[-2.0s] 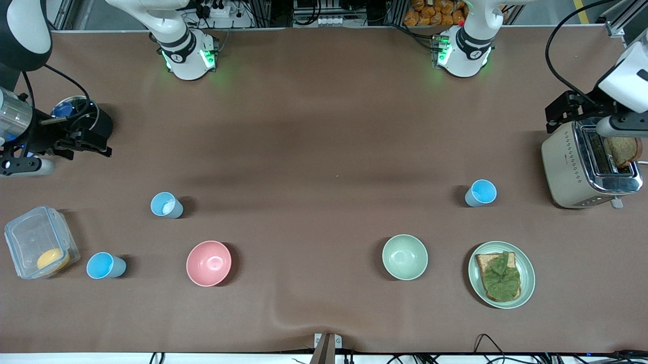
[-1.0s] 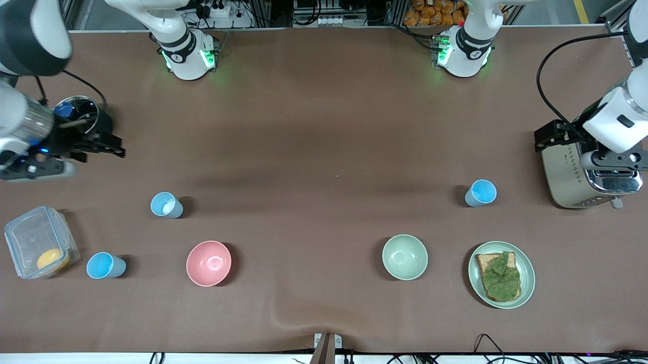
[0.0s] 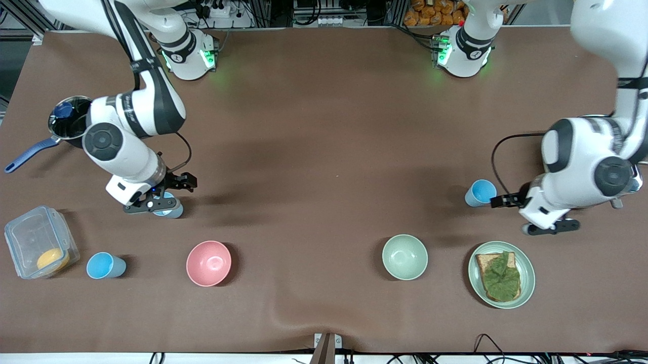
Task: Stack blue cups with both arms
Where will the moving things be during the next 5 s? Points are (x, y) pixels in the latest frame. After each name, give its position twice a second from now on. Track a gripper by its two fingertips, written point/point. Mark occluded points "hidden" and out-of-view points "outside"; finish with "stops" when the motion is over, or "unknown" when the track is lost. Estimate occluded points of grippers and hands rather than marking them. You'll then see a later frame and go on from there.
pale blue cup: (166, 205) (166, 205) (166, 205) hidden hidden hidden hidden hidden hidden hidden (301, 170)
bright blue cup: (481, 193) (481, 193) (484, 197) (481, 198) (475, 202) (457, 209) (427, 208) (396, 207) (396, 209) (381, 204) (349, 189)
robot's left gripper: (494, 205)/(524, 201) (488, 197)/(514, 190) (484, 198)/(506, 190) (481, 198)/(487, 196) (476, 201)/(479, 199) (461, 209)/(464, 208) (420, 207)/(423, 204) (398, 207)/(401, 205) (401, 210)/(403, 208) (386, 206)/(388, 203) (359, 190)/(362, 188)
robot's right gripper: (159, 193)/(189, 189) (154, 207)/(183, 202) (159, 211)/(185, 207) (173, 207)/(177, 207) (172, 206)/(172, 206) (224, 190)/(225, 189) (281, 169)/(282, 168) (309, 167)/(310, 167) (307, 172)/(312, 172) (294, 173)/(321, 175) (238, 177)/(272, 178)

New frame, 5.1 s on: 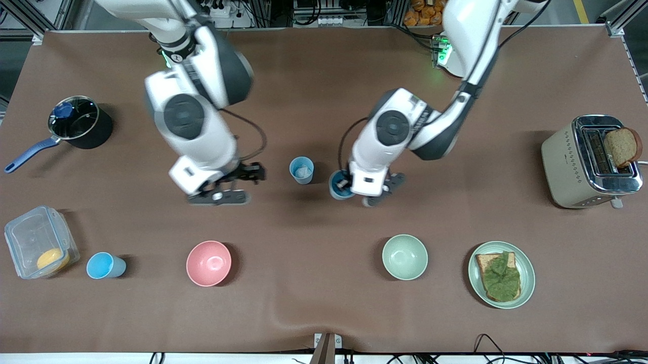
bright blue cup: (341, 185) (314, 174) (302, 166) stops
robot's left gripper: (347, 186)/(350, 184) (318, 173)/(321, 171) (309, 165)/(312, 163) (307, 166)/(312, 164) (291, 172)/(315, 165) (303, 192)/(331, 182) (415, 236)/(439, 215) (490, 232)/(517, 212) (520, 179)/(552, 165) (526, 145)/(562, 138) (548, 124)/(588, 120)
robot's right gripper: (222, 181)/(256, 181) (141, 177)/(177, 173) (66, 165)/(103, 158) (62, 153)/(99, 147) (51, 150)/(89, 144) stops

